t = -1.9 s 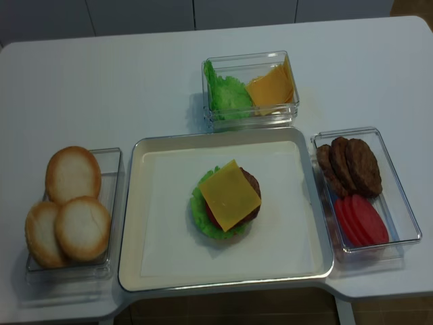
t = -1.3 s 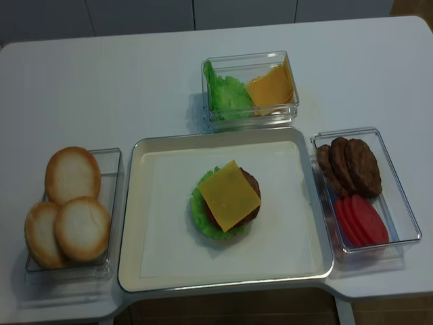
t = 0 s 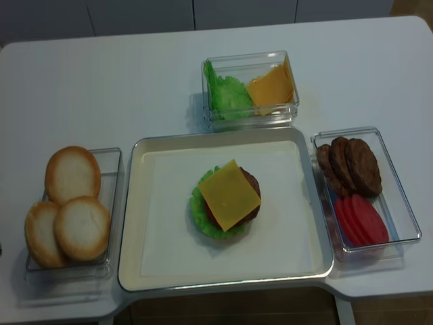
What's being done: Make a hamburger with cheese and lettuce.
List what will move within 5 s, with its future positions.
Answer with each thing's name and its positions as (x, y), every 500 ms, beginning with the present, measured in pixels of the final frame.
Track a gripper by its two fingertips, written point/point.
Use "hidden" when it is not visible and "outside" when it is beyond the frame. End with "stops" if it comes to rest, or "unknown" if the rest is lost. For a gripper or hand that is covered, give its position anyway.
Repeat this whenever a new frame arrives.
sesame top bun: (49, 235) (49, 235) (49, 235) (49, 235) (49, 235) (49, 235) (49, 235) (49, 234) (38, 226) (22, 217) (22, 162)
black robot gripper: outside (33, 195)/(8, 205) (32, 214)/(7, 216) (44, 220)/(7, 235) (51, 223)/(15, 239) (49, 226)/(22, 238) (45, 227)/(28, 235) (43, 228)/(30, 234) (31, 220)/(17, 226) (10, 211)/(1, 216) (9, 156)/(0, 162)

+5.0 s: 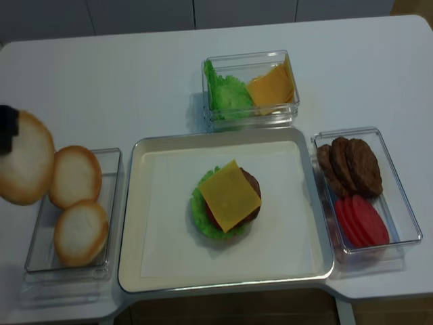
sesame top bun: (22, 157) (88, 156) hidden hidden (220, 173) (224, 180) (227, 186) (227, 186) (227, 185) (228, 185) (232, 189)
black robot gripper: (9, 152)/(0, 157) (104, 159)/(90, 164) (193, 165)/(181, 171) (213, 174)/(201, 180) (227, 182)/(215, 188) (232, 187)/(220, 193) (235, 192)/(223, 198) (235, 192)/(223, 198) (235, 191)/(223, 197) (236, 192)/(224, 198) (240, 195)/(228, 201)

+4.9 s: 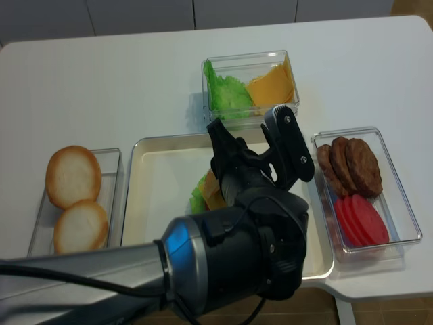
sesame top bun: (232, 188) (233, 191) (233, 193) stops
black robot gripper: (240, 194)/(228, 200) (241, 196)/(228, 203) (241, 198)/(229, 205) (243, 200)/(231, 207) (245, 202)/(233, 209) (246, 202)/(233, 209) (246, 202)/(232, 210) (247, 200)/(230, 211) (247, 199)/(228, 212) (246, 196)/(225, 212) (247, 194)/(223, 212)

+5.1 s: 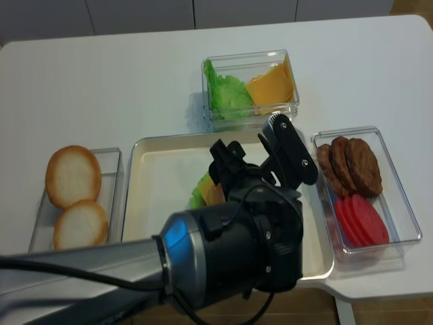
black robot gripper: (247, 194)/(223, 212) (245, 192)/(221, 211) (245, 190)/(220, 210) (243, 187)/(218, 209) (240, 186)/(215, 208) (240, 188)/(216, 210) (240, 192)/(218, 214) (242, 195)/(223, 220) (247, 205)/(230, 232) (241, 188)/(217, 219) (153, 123)/(133, 131)

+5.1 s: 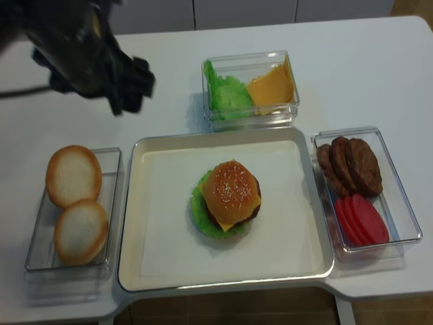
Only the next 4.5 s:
black robot gripper: (135, 110)/(117, 114) (56, 77)/(35, 78) (0, 74)/(0, 77) outside outside outside outside outside outside outside

